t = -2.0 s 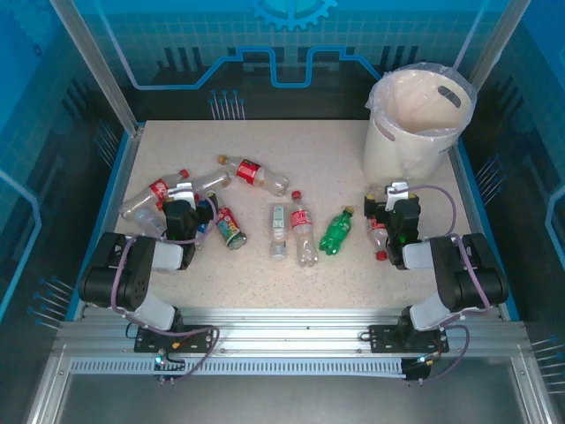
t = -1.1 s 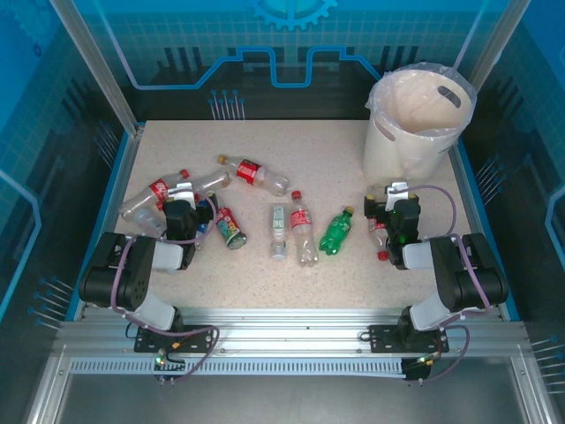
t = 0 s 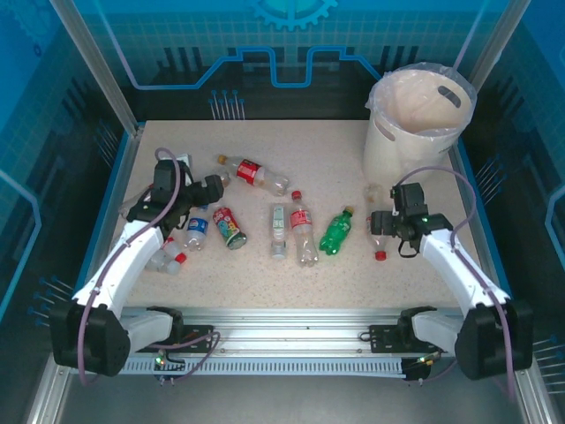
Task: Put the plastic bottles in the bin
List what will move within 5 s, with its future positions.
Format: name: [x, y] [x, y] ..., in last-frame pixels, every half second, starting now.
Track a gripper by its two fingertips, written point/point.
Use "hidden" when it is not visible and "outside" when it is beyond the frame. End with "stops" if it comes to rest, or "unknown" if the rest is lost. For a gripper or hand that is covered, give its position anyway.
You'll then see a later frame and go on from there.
clear cola bottle with red cap: [377, 220] [378, 220] [374, 217] [375, 207] [377, 156] [403, 89] [426, 87] [420, 100] [417, 114] hidden hidden
robot's left gripper: [184, 190]/[215, 183] [193, 178]/[225, 178] [199, 177]/[230, 178] [199, 170]/[230, 168] [199, 177]/[230, 175] stops
robot's right gripper: [379, 222]/[409, 223] [368, 225]/[391, 225] [364, 221]/[384, 221] [365, 223]/[379, 221] [372, 179]/[387, 175] [403, 94]/[419, 92] [423, 93]/[438, 92] [409, 117]/[421, 115] [399, 121]/[423, 119] [400, 114]/[429, 111] [388, 109]/[424, 103]

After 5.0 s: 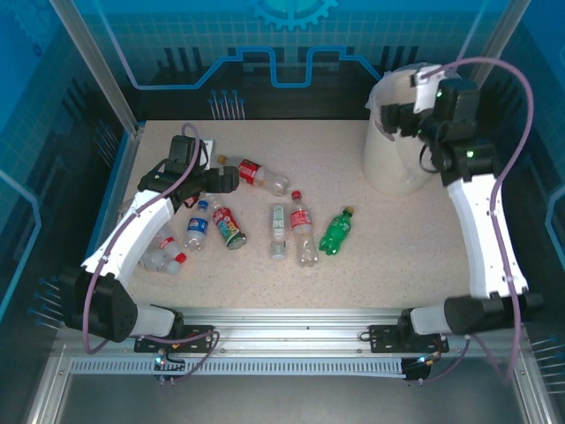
green bottle with yellow cap: [336, 231] [336, 231] [337, 231] [338, 231] [341, 230] [355, 173] [390, 111] [427, 89] [418, 104] [412, 113] hidden
robot's right gripper: [390, 108]/[426, 102] [342, 206]/[369, 203] [329, 233]/[360, 235] [328, 234]/[354, 236] [334, 236]/[351, 237] [335, 186]/[353, 184] [393, 106]/[413, 106] [418, 98]/[434, 100] [410, 114]/[424, 117] [401, 129]/[415, 131] [394, 128]/[422, 132]

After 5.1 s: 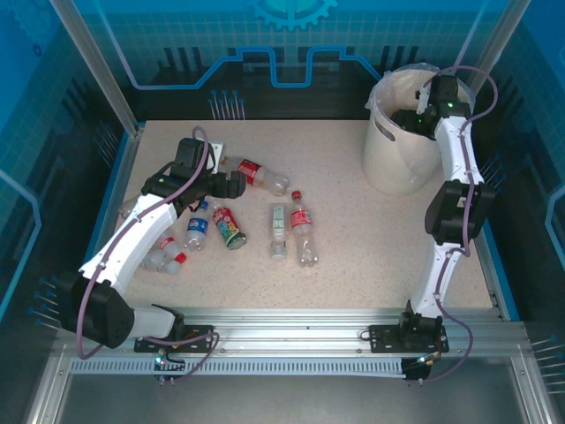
small clear bottle with white cap: [278, 231] [278, 231] [278, 231] [278, 231] [278, 231] [277, 232] [277, 222] [306, 164] [373, 105] [399, 99] [414, 106]
clear cola bottle with red cap: [303, 231] [303, 231] [303, 231] [303, 231] [309, 229] [323, 224] [335, 219] [343, 217] [341, 217] [338, 218] [335, 220]
robot's right gripper: [394, 127]/[423, 131] [398, 90]/[436, 90] [323, 149]/[355, 138] [275, 221]/[297, 211] [268, 235]/[290, 225] [267, 241]/[290, 231] [270, 233]/[286, 226] [288, 178]/[305, 171] [360, 107]/[381, 104] [401, 89]/[422, 90] [404, 114]/[422, 114]

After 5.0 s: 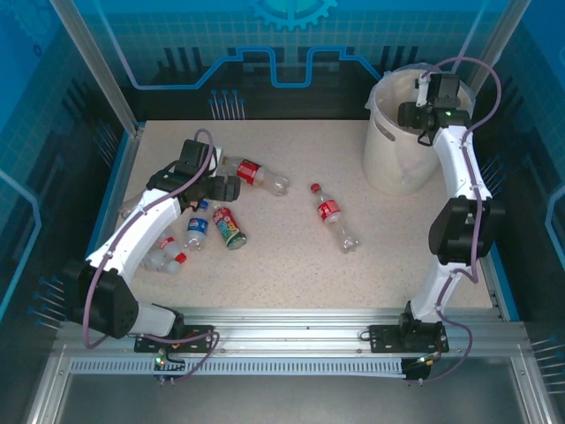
clear cola bottle with red cap: [335, 220] [336, 220] [337, 219] [339, 218] [340, 218] [338, 219] [336, 221] [334, 221] [334, 220] [333, 192] [361, 128]
robot's left gripper: [200, 182]/[232, 187] [201, 183]/[233, 188] [200, 183]/[233, 188] [200, 183]/[232, 188] [210, 182]/[242, 188] [218, 174]/[250, 180] [219, 178]/[250, 186] [219, 177]/[250, 187] [212, 178]/[243, 186] stops
robot's right gripper: [404, 114]/[423, 114] [395, 129]/[412, 129] [388, 130]/[418, 130] [395, 116]/[427, 115] [372, 106]/[411, 97] [319, 189]/[346, 176] [314, 213]/[339, 201] [314, 218]/[336, 208] [318, 217]/[333, 210] [313, 191]/[328, 185] [342, 111]/[360, 106]

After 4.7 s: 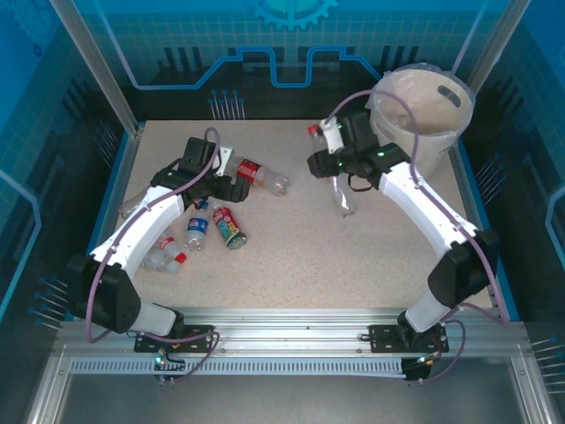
clear cola bottle with red cap: [332, 173] [380, 98] [398, 87] [408, 88] [408, 107] [409, 126] [409, 131] stops
robot's right gripper: [314, 164]/[329, 157] [365, 84]/[383, 80] [392, 61]/[413, 55] [396, 75]/[417, 70] [400, 93]/[418, 90] [396, 96]/[423, 92] [398, 90]/[432, 85] [402, 83]/[439, 77] [354, 95]/[391, 79] [282, 163]/[303, 142] [264, 189]/[279, 171]

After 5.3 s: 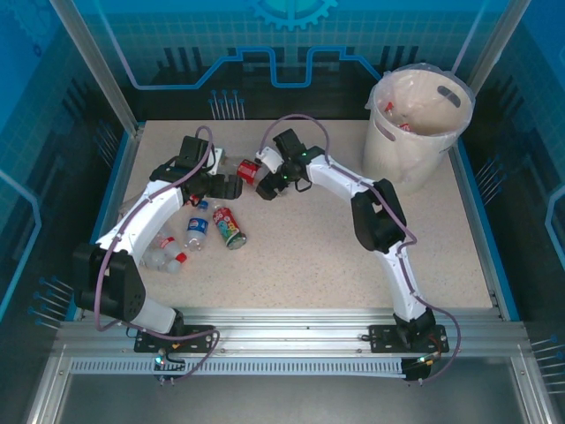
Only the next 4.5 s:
clear cola bottle with yellow cap: [255, 174] [256, 177] [279, 190] [301, 203] [320, 210] [321, 195] [338, 155] [381, 94] [404, 75] [397, 89]
robot's right gripper: [261, 192]/[277, 174] [268, 196]/[279, 184] [299, 219]/[313, 207] [312, 226]/[338, 212] [303, 211]/[327, 198] [310, 204]/[328, 196] [312, 150]/[329, 141] [373, 93]/[393, 86] [398, 55]/[419, 49] [393, 85]/[411, 79]

